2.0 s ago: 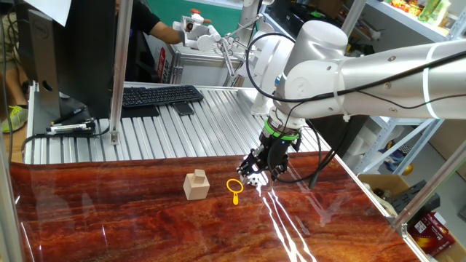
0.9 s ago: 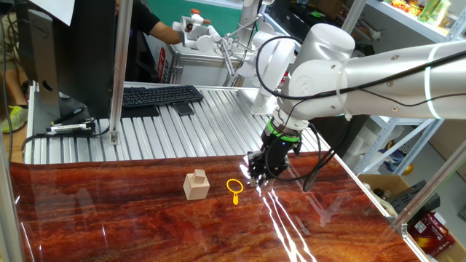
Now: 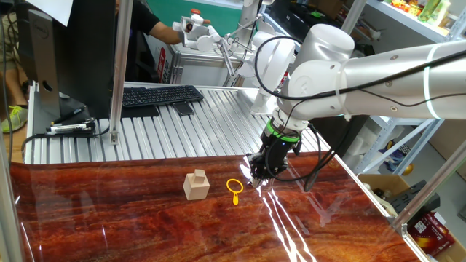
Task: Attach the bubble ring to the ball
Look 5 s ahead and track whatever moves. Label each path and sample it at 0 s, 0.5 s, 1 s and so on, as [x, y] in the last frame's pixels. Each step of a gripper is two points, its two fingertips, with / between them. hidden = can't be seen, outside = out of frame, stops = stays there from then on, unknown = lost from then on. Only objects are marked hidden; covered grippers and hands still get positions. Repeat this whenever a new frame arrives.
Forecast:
gripper: [254, 187]/[254, 187] [253, 188]/[253, 188] [250, 192]/[250, 192] [248, 196]/[248, 196] [247, 196]/[247, 196] [246, 194]/[246, 194] [244, 192]/[244, 192] stops

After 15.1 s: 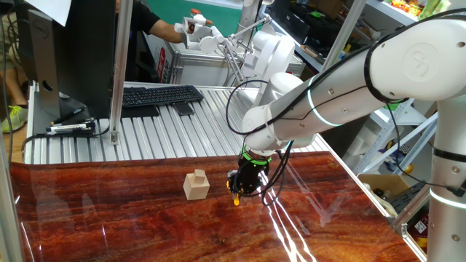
yellow bubble ring: [235, 191] [237, 189] [238, 188] [240, 187] [241, 184] [242, 180] [243, 177] [244, 173] [245, 171] [247, 168] [249, 164]
gripper: [235, 199]/[238, 200] [236, 198]/[239, 199] [239, 197]/[242, 198] [239, 196]/[243, 197] [240, 193]/[243, 194] [242, 188]/[245, 188] [243, 186]/[246, 186] [244, 182]/[248, 182] [246, 179]/[249, 179] [248, 177]/[251, 176] [251, 173]/[254, 173]

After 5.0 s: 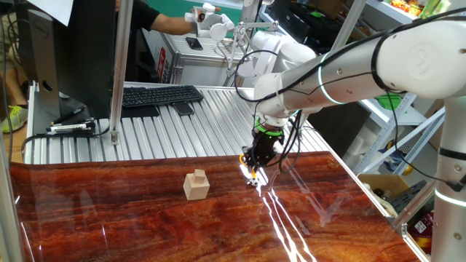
yellow bubble ring: [249, 164] [250, 164] [250, 164] [250, 164] [250, 164] [250, 164] [250, 164] [250, 164] [252, 166] [255, 170] [258, 174]
gripper: [251, 172]/[254, 172] [251, 172]/[254, 172] [251, 172]/[254, 172] [252, 172]/[255, 172] [252, 172]/[255, 172] [252, 172]/[255, 172] [252, 172]/[255, 172] [252, 172]/[255, 172] [255, 174]/[258, 174] [257, 178]/[260, 178] [258, 184]/[261, 184]

